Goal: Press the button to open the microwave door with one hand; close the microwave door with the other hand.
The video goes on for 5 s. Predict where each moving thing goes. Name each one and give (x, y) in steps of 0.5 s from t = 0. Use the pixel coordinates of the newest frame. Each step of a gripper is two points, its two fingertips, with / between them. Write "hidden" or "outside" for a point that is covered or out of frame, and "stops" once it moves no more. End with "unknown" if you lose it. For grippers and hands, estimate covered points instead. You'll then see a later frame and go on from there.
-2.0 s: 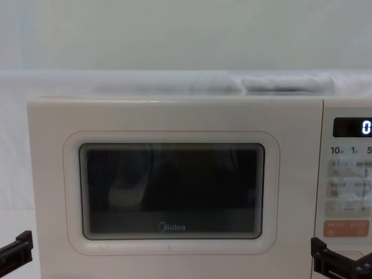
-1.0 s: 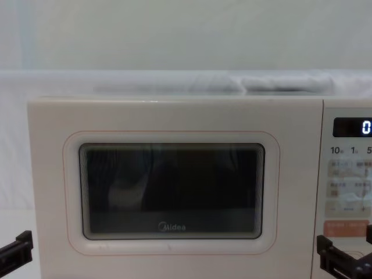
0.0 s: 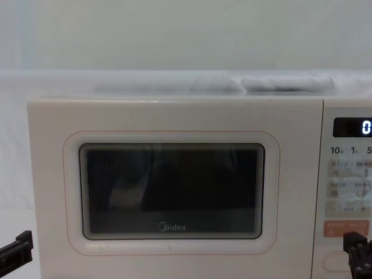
right gripper: (348, 240)/(355, 238) (348, 240)/(355, 238) (348, 240)/(355, 238) (337, 250)/(344, 248) (336, 254)/(344, 253) (338, 257)/(345, 256) (340, 260)/(347, 259) (340, 262)/(347, 261) (339, 265)/(346, 264) (340, 264)/(347, 263) (341, 261)/(347, 260)

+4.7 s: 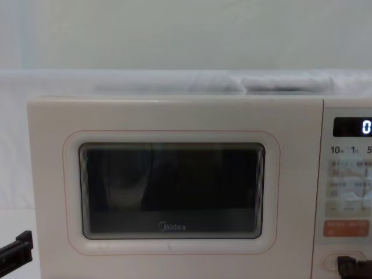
white microwave door: (175, 189) (175, 189) (172, 189) (177, 197) (111, 203) (38, 201) (24, 201) stops
right gripper: (341, 262)/(348, 261) (340, 261)/(347, 260) (334, 258)/(341, 257) (329, 258)/(336, 257) (328, 259)/(335, 257) (332, 257)/(339, 256) (334, 259)/(342, 258) (337, 262)/(344, 260) (339, 257)/(347, 256) (366, 249)/(371, 248) outside

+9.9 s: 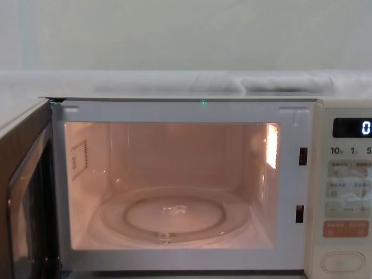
white microwave door: (24, 202) (24, 202) (73, 204) (131, 203) (176, 200) (180, 198) (183, 196) (183, 193) (181, 191) (177, 190) (176, 189)
left gripper: outside outside outside (67, 142)/(61, 139) (134, 133)/(127, 130) (182, 133)/(175, 130) (230, 134)/(223, 131) (244, 133)/(237, 131) (235, 131)/(228, 130) (224, 125)/(217, 123) (221, 124)/(214, 123)

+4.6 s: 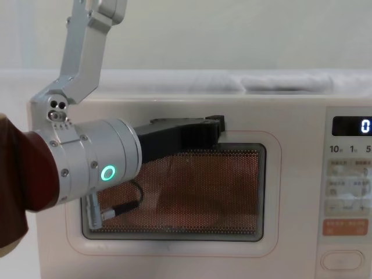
left gripper: (221, 123)/(214, 122) (221, 125)/(214, 124) (220, 126)/(213, 125) (243, 135)/(237, 133) (269, 160)/(262, 157) (203, 181)/(196, 178) (113, 200)/(105, 196) outside outside outside outside

